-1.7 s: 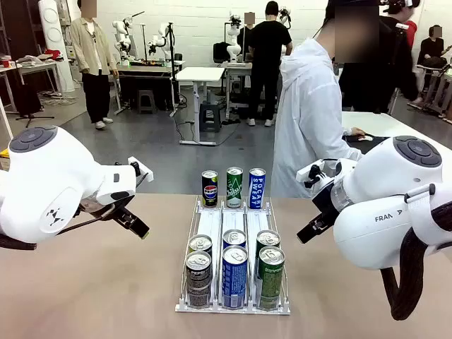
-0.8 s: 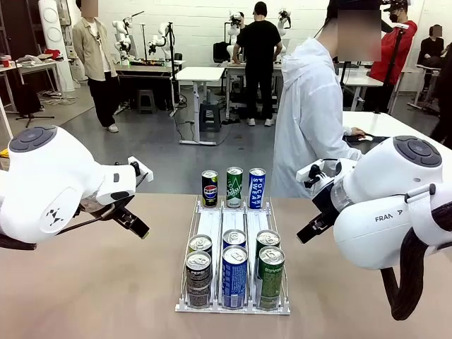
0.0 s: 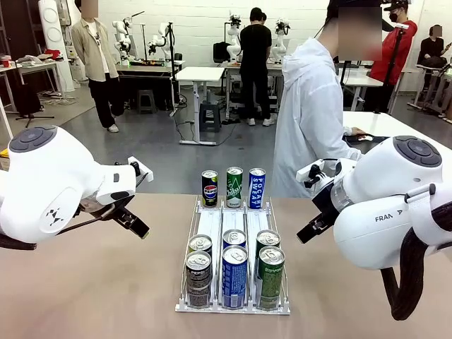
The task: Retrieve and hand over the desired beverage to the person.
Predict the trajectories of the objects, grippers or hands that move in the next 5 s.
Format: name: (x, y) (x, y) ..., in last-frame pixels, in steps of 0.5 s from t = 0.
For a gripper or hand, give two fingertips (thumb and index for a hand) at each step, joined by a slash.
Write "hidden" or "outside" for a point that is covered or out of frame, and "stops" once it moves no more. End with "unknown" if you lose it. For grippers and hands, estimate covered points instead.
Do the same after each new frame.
black serving tray: (373, 145) (375, 145) (377, 145) (379, 145) (362, 142) (343, 139) (305, 137) (259, 134) (240, 135) (238, 138) (232, 140)
hand on the left: outside outside outside (376, 151)/(381, 156) (345, 143)/(348, 149) (310, 135)/(312, 142) (263, 127)/(262, 133) (216, 122)/(215, 128) (195, 122)/(194, 128) (189, 124)/(189, 131) (178, 125)/(178, 133)
hand on the right: (366, 133)/(361, 136) (368, 131)/(363, 134) (370, 129)/(366, 132) (371, 126)/(369, 130) (372, 126)/(367, 130) (371, 127)/(363, 132) (349, 132)/(340, 136) (306, 131)/(301, 136) (292, 131)/(288, 137) (296, 133)/(291, 140) (292, 134)/(287, 141)
robot's left gripper: (141, 235)/(119, 219) (140, 196)/(117, 178) (123, 154)/(98, 134) (123, 158)/(98, 138) (65, 138)/(61, 130) outside outside stops
robot's right gripper: (325, 222)/(301, 239) (344, 175)/(317, 190) (357, 127)/(327, 141) (357, 127)/(327, 141) (403, 128)/(381, 133) outside/(448, 115) outside stops

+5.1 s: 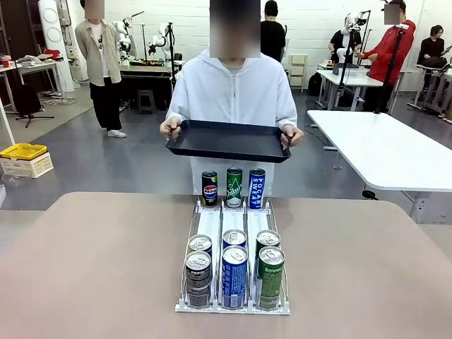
black serving tray: (229, 141) (225, 143) (226, 143) (236, 139) (239, 141) (241, 143) stops
black Pepsi can with round logo: (210, 189) (210, 189) (210, 189) (210, 189) (210, 189) (210, 189) (210, 189) (209, 176) (208, 145) (210, 135) (209, 161)
hand on the left: (174, 126)/(174, 133) (169, 130)/(169, 137) (170, 131)/(170, 139) (183, 127)/(182, 135) (195, 128)/(187, 136) (216, 159)/(197, 165) (220, 172)/(200, 175) (218, 160)/(199, 164) (218, 128)/(197, 132) (220, 116)/(198, 121) (219, 143)/(199, 148)

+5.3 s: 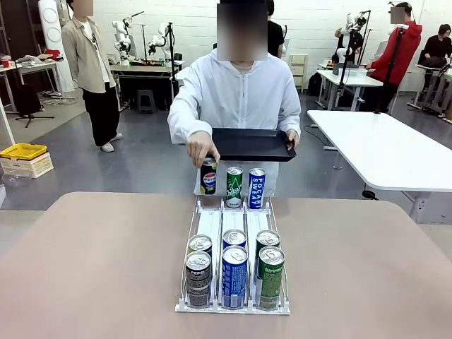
black serving tray: (242, 145) (241, 145) (239, 145) (232, 144) (230, 145) (232, 142) (236, 141) (238, 140) stops
black Pepsi can with round logo: (208, 176) (209, 189) stops
hand on the left: (218, 159)/(199, 165) (213, 166)/(197, 172) (186, 136)/(182, 147) (180, 136)/(179, 144) (178, 137)/(178, 144) (178, 137)/(177, 144) outside outside outside outside outside
hand on the right: (291, 138)/(290, 146) (291, 138)/(289, 146) (289, 138)/(287, 146) (281, 137)/(280, 145) (279, 138)/(278, 146) (281, 136)/(280, 143) (286, 134)/(285, 143) (288, 132)/(287, 141) stops
robot's left gripper: outside outside outside (90, 159)/(71, 156) (170, 209)/(131, 202) (176, 220)/(134, 214) (175, 219)/(133, 213) (193, 231)/(149, 227) (207, 254)/(164, 252) (214, 266)/(171, 264) (215, 262)/(173, 261)

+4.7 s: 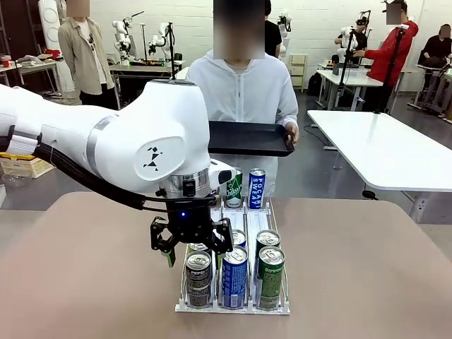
black Pepsi can with white text: (198, 280) (198, 280) (198, 280) (198, 280) (198, 280) (198, 279) (197, 279) (197, 270) (194, 216) (199, 163) (202, 167)
black Pepsi can with white text: (201, 261) (201, 261) (201, 261) (201, 261) (201, 261) (201, 261) (201, 261) (201, 262) (198, 280) stops
robot's left gripper: (216, 265)/(173, 263) (213, 265)/(172, 264) (212, 267)/(171, 265) (210, 265)/(169, 263) (212, 264)/(171, 263) (204, 266)/(182, 266) (202, 266)/(188, 266) (208, 265)/(183, 264) (207, 195)/(177, 195) (213, 144)/(183, 146) (215, 148)/(185, 149)

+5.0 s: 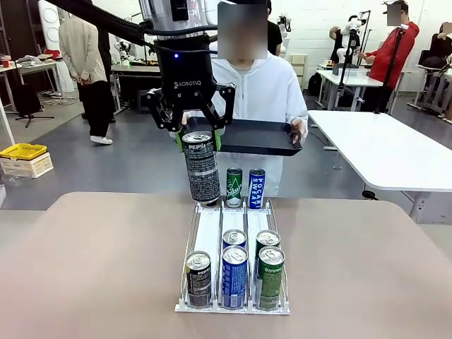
black serving tray: (244, 136) (235, 163) (234, 178) (233, 177) (233, 175) (234, 176) (235, 176) (234, 176) (234, 174) stops
black Pepsi can with white text: (202, 167) (227, 149) (234, 134) (234, 134) (234, 135) (234, 135) (222, 132) (198, 128) (194, 130) (191, 133) (190, 142)
hand on the left: (186, 121)/(182, 131) (171, 145)/(169, 160) (165, 160)/(163, 176) (165, 158)/(163, 175) (165, 157)/(163, 174) (166, 157)/(164, 174) (167, 157)/(165, 174) (167, 157)/(165, 174) (166, 155)/(165, 172) stops
hand on the right: (296, 125)/(295, 136) (302, 146)/(303, 165) (302, 157)/(304, 179) (301, 156)/(303, 178) (301, 154)/(302, 176) (302, 155)/(303, 177) (303, 155)/(304, 178) (303, 156)/(304, 178) (303, 154)/(304, 175) stops
robot's left gripper: (215, 148)/(185, 149) (243, 128)/(211, 127) (253, 116)/(220, 112) (253, 116)/(220, 113) (253, 116)/(220, 113) (253, 116)/(220, 113) (245, 115)/(214, 112) (209, 115)/(183, 113) (199, 120)/(175, 119) (200, 120)/(177, 120) (197, 127)/(175, 126)

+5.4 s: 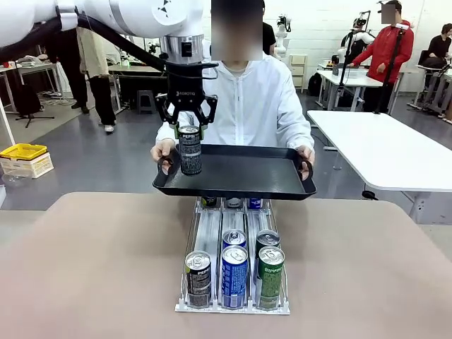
black serving tray: (234, 172) (234, 173) (233, 172) (233, 170) (232, 156) (232, 137) (233, 136) (235, 143) (237, 147) stops
black Pepsi can with white text: (190, 150) (190, 161) (190, 164) (190, 162) (192, 146) (197, 125) (201, 125) (204, 132) (206, 136) stops
hand on the left: (167, 153)/(166, 169) (166, 155)/(166, 172) (166, 155)/(166, 171) (165, 153)/(165, 168) (169, 139)/(169, 153) (176, 121)/(175, 132) (184, 122)/(183, 132) (187, 130)/(186, 140) (195, 136)/(192, 145) (213, 140)/(203, 148) (230, 144)/(214, 150)
hand on the right: (302, 153)/(304, 173) (302, 154)/(303, 174) (301, 153)/(302, 173) (299, 152)/(301, 170) (297, 142)/(297, 156) (292, 128)/(291, 137) (286, 128)/(286, 136) (284, 136)/(285, 144) (284, 141)/(285, 149) stops
robot's left gripper: (198, 138)/(177, 137) (203, 147)/(174, 146) (206, 145)/(172, 143) (206, 145)/(171, 143) (207, 116)/(165, 115) (206, 135)/(160, 134) (195, 149)/(149, 146) (197, 148)/(151, 145) (197, 148)/(151, 145) (125, 134)/(92, 133) (52, 132)/(29, 139)

